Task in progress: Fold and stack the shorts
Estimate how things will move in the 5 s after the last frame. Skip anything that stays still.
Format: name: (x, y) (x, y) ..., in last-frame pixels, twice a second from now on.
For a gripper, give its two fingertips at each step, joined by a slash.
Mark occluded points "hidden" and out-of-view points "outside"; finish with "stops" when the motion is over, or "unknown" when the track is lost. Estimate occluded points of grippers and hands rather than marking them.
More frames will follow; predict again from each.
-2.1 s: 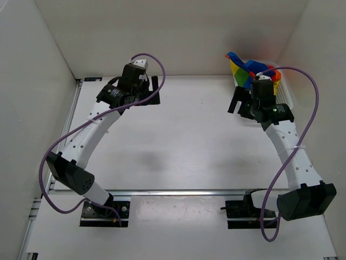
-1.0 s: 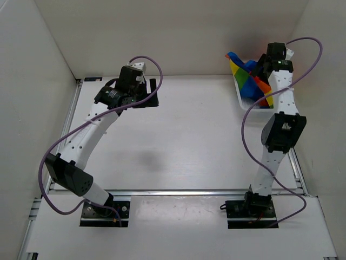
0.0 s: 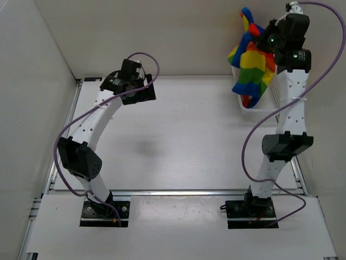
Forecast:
rainbow striped shorts: (252, 62) (192, 102) (180, 117) (180, 117) (180, 115) (177, 104) (172, 95) (173, 120) (173, 120) (173, 118) (176, 111)
robot's left gripper: (135, 102)/(153, 98) (90, 100)/(107, 88) (119, 122)/(135, 114) (134, 123)/(146, 119) (134, 116)/(134, 116) (133, 97)/(133, 97) (127, 104)/(129, 102) (116, 136)/(129, 126) (112, 151)/(123, 141) (118, 139)/(118, 139) (119, 124)/(119, 124)
robot's right gripper: (253, 39)/(253, 39) (157, 104)/(165, 100) (206, 124)/(219, 125) (194, 149)/(207, 155) (174, 162)/(187, 156) (193, 122)/(193, 122) (203, 106)/(206, 106) (211, 133)/(227, 136) (199, 149)/(206, 161) (191, 152)/(196, 164) (204, 118)/(204, 118)

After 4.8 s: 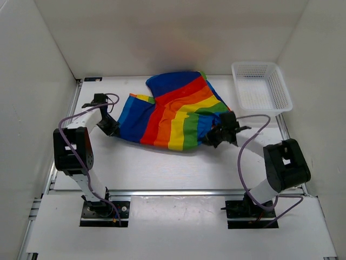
rainbow striped shorts: (173, 112) (180, 111) (180, 121) (180, 123) (181, 122) (176, 103) (171, 111) (172, 120) (170, 128) (171, 131) (174, 134)
robot's left gripper: (118, 135)/(118, 135) (121, 114)/(121, 114) (116, 131)/(128, 123) (117, 158)/(129, 147) (127, 146)/(127, 146) (121, 110)/(121, 110) (113, 112)/(113, 112) (110, 129)/(122, 120) (112, 145)/(122, 137) (117, 141)/(117, 141) (122, 171)/(129, 165)
robot's right gripper: (199, 141)/(199, 141) (212, 130)/(212, 130) (219, 145)/(229, 153) (215, 160)/(225, 170) (211, 159)/(213, 160) (214, 120)/(214, 120) (216, 121)/(216, 121) (212, 131)/(222, 136) (213, 140)/(219, 143) (217, 142)/(217, 142) (218, 158)/(231, 165)

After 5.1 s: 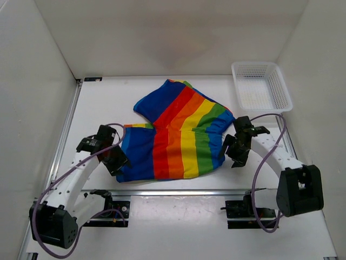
rainbow striped shorts: (174, 134) (174, 134) (172, 131) (173, 120) (173, 120) (173, 120) (173, 120) (174, 119) (176, 117) (177, 111) (175, 109)
robot's left gripper: (124, 173)/(131, 167) (131, 177)/(131, 177) (138, 151)/(138, 151) (135, 130)/(135, 130) (113, 158)/(120, 151) (122, 165)/(129, 153) (124, 170)/(130, 160) (129, 158)/(129, 158) (131, 154)/(131, 154) (131, 137)/(131, 137) (131, 134)/(131, 134)
robot's right gripper: (219, 159)/(232, 166) (220, 162)/(225, 165) (217, 160)/(218, 161) (216, 149)/(216, 150) (213, 137)/(225, 145) (213, 137)/(224, 145) (213, 139)/(224, 147) (212, 152)/(223, 161) (210, 148)/(214, 153) (219, 138)/(219, 138) (213, 130)/(219, 134)

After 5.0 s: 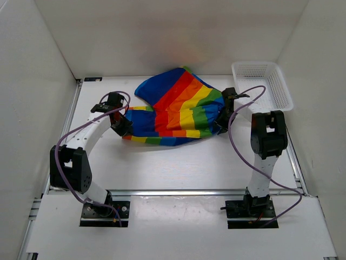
rainbow striped shorts: (175, 109) (176, 108) (179, 102) (169, 116) (161, 139) (172, 127) (172, 124) (171, 124) (170, 124) (170, 123) (170, 112)
robot's left gripper: (131, 134)/(131, 134) (131, 134)/(131, 134) (113, 90)/(113, 90) (69, 85)/(69, 85) (95, 74)/(95, 74) (121, 86)/(121, 86) (121, 88)/(121, 88) (120, 87)/(120, 87) (120, 87)/(120, 87) (120, 86)/(120, 86) (119, 75)/(119, 75)
robot's right gripper: (214, 131)/(218, 134) (216, 134)/(216, 134) (228, 104)/(228, 104) (243, 105)/(243, 105) (222, 117)/(222, 117) (209, 97)/(210, 97) (211, 94)/(211, 94) (208, 95)/(213, 99) (197, 94)/(201, 100) (199, 90)/(199, 90) (200, 73)/(200, 73)

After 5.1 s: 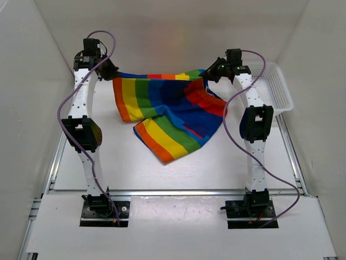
rainbow striped shorts: (170, 110) (182, 116) (198, 134) (201, 141) (199, 141) (184, 138) (178, 137) stops
robot's left gripper: (119, 75)/(119, 75) (139, 97)/(139, 97) (163, 149)/(163, 149) (150, 166)/(168, 162) (167, 166)/(167, 166) (140, 143)/(140, 143) (123, 149)/(132, 144) (129, 154)/(135, 150) (136, 154)/(136, 154) (136, 136)/(136, 136) (134, 129)/(134, 129)
robot's right gripper: (200, 75)/(200, 75) (218, 84)/(218, 84) (239, 116)/(239, 116) (242, 121)/(242, 121) (241, 121)/(241, 121) (228, 125)/(228, 125) (219, 126)/(219, 126) stops

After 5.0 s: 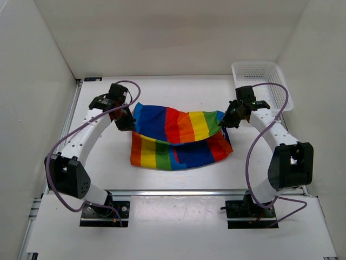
rainbow striped shorts: (178, 137) (180, 141) (182, 147) (183, 149) (185, 150) (182, 142) (181, 132) stops
robot's left gripper: (134, 129)/(134, 129) (129, 124)/(129, 124) (135, 170)/(135, 170) (129, 165)/(144, 156) (141, 164)/(141, 164) (136, 155)/(136, 155) (128, 115)/(128, 114) (123, 133)/(127, 131) (133, 148)/(138, 146) (137, 143)/(137, 143) (136, 161)/(136, 161)
robot's right gripper: (219, 125)/(219, 125) (226, 117)/(226, 117) (230, 162)/(233, 164) (230, 152)/(244, 162) (229, 158)/(241, 168) (230, 157)/(230, 157) (231, 122)/(232, 123) (229, 143)/(230, 144) stops

